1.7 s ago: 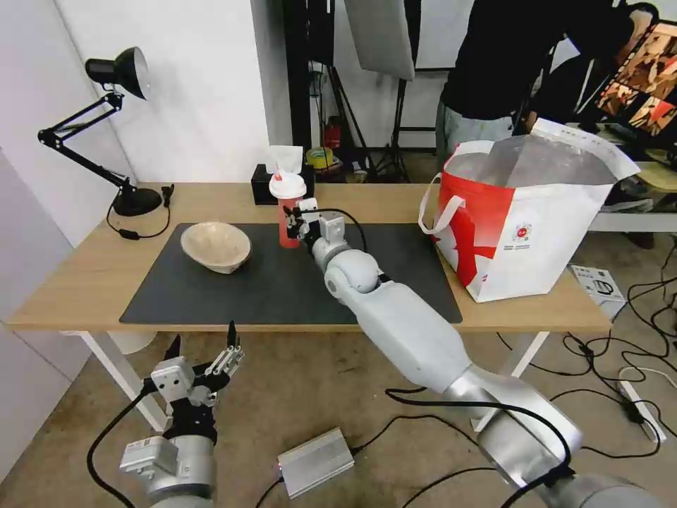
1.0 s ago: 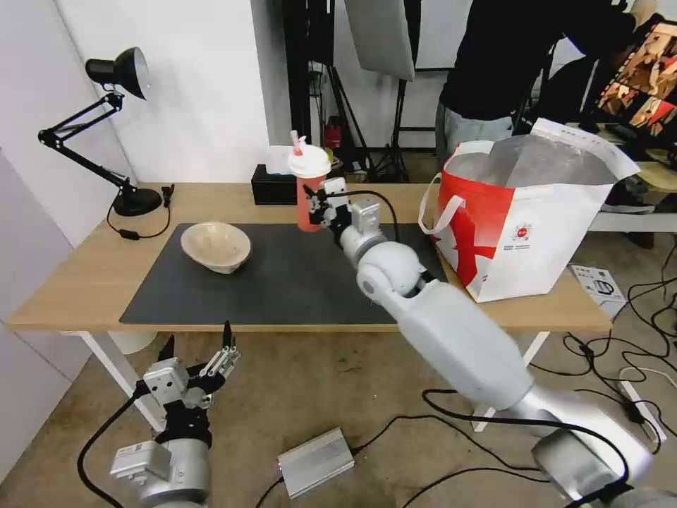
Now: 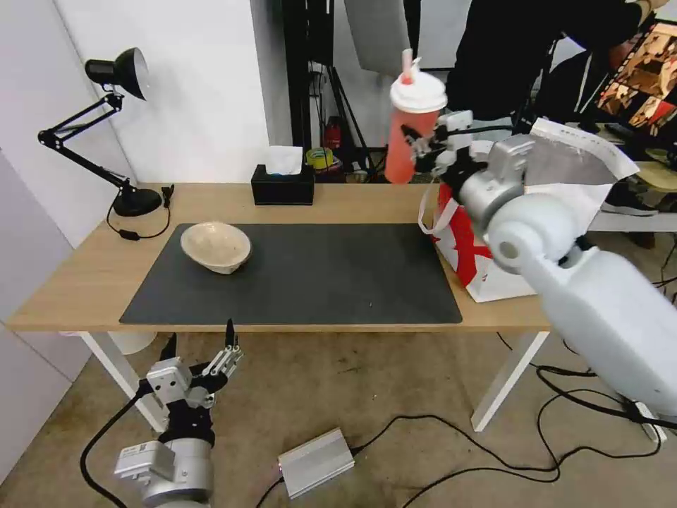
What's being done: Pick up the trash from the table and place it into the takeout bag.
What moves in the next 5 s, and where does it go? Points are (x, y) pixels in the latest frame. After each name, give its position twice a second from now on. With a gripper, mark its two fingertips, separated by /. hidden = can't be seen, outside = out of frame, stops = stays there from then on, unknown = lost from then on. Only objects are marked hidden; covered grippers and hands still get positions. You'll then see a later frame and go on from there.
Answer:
red drink cup with white lid and straw: (411, 125) (451, 117) (490, 109) (529, 102) (522, 130) (507, 150) (496, 180) hidden hidden hidden hidden
robot's left gripper: (173, 339)/(231, 322) (175, 339)/(232, 323) (176, 339)/(233, 322) (181, 339)/(237, 323) (181, 340)/(237, 324) (182, 341)/(237, 324) (184, 340)/(239, 324) (186, 339)/(241, 323) (190, 338)/(244, 322) (185, 338)/(240, 322) (179, 339)/(235, 322)
robot's right gripper: (406, 127)/(404, 128) (458, 97)/(456, 98) (501, 85)/(498, 85) (524, 109)/(522, 109) (517, 133)/(515, 134) (508, 150)/(499, 151) (520, 162)/(484, 169) (534, 162)/(486, 174) (540, 157)/(491, 170) (540, 153)/(489, 165) (544, 123)/(489, 123)

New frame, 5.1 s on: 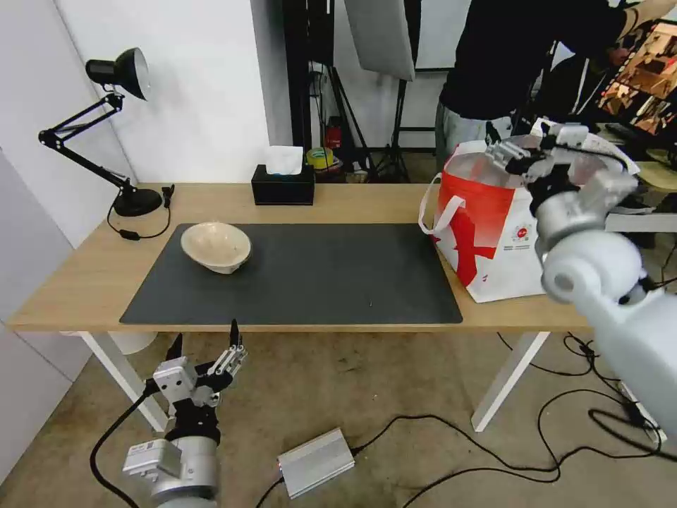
robot's left gripper: (179, 339)/(235, 322) (176, 338)/(233, 321) (176, 337)/(233, 320) (174, 339)/(232, 322) (176, 339)/(234, 323) (173, 339)/(231, 322) (171, 340)/(230, 323) (171, 339)/(229, 323) (165, 339)/(221, 319) (158, 330)/(205, 302) (186, 303)/(215, 270)
robot's right gripper: (544, 129)/(488, 128) (524, 157)/(471, 156) (501, 215)/(445, 217) (483, 256)/(426, 260) (473, 300)/(418, 305) (473, 324)/(418, 327) stops

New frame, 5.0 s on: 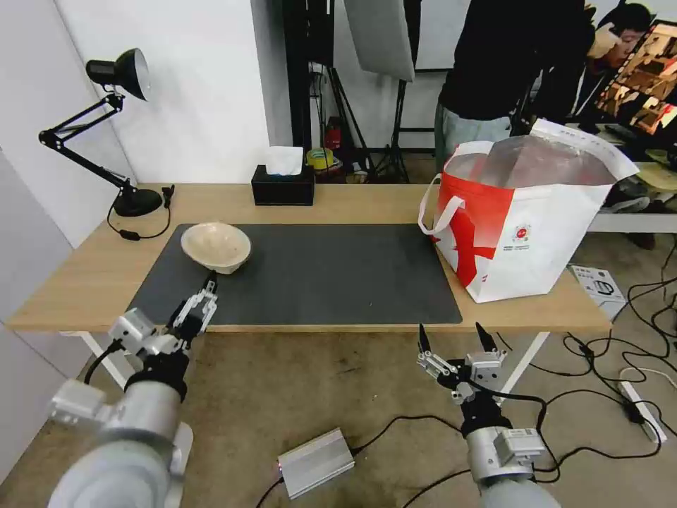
robot's left gripper: (186, 303)/(215, 270) (188, 274)/(207, 235) (193, 263)/(209, 222) (184, 272)/(201, 232) (188, 269)/(206, 230) (196, 269)/(214, 232) (203, 267)/(221, 231) (206, 270)/(224, 234) (206, 272)/(225, 236) (215, 270)/(233, 236) (232, 259)/(242, 241)

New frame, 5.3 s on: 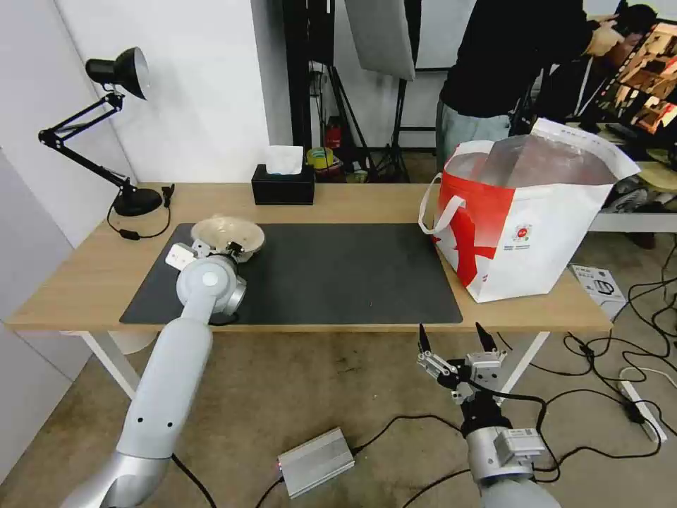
beige oval takeout bowl: (227, 239) (237, 233) (238, 230) (263, 188) (314, 145) (373, 117) (422, 103) (453, 93) (483, 83) (493, 107) (503, 131)
robot's left gripper: (233, 254)/(236, 249) (231, 255)/(231, 255) (232, 248)/(232, 248) (256, 212)/(256, 212) (306, 170)/(306, 170) (363, 147)/(363, 147) (404, 133)/(404, 133) (432, 114)/(432, 114) (455, 117)/(455, 117) (474, 143)/(475, 143) (475, 162)/(475, 162)

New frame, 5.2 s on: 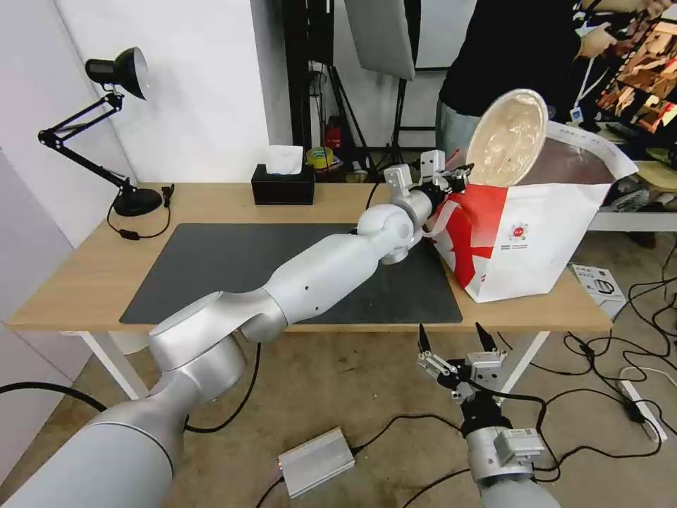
robot's left gripper: (472, 166)/(472, 166) (470, 169)/(471, 169) (464, 161)/(482, 160) (456, 142)/(502, 140) (381, 127)/(428, 127) (295, 153)/(338, 149) (233, 197)/(276, 193) (202, 234)/(249, 230) (177, 273)/(230, 265) (179, 309)/(236, 301) (194, 329)/(250, 322)

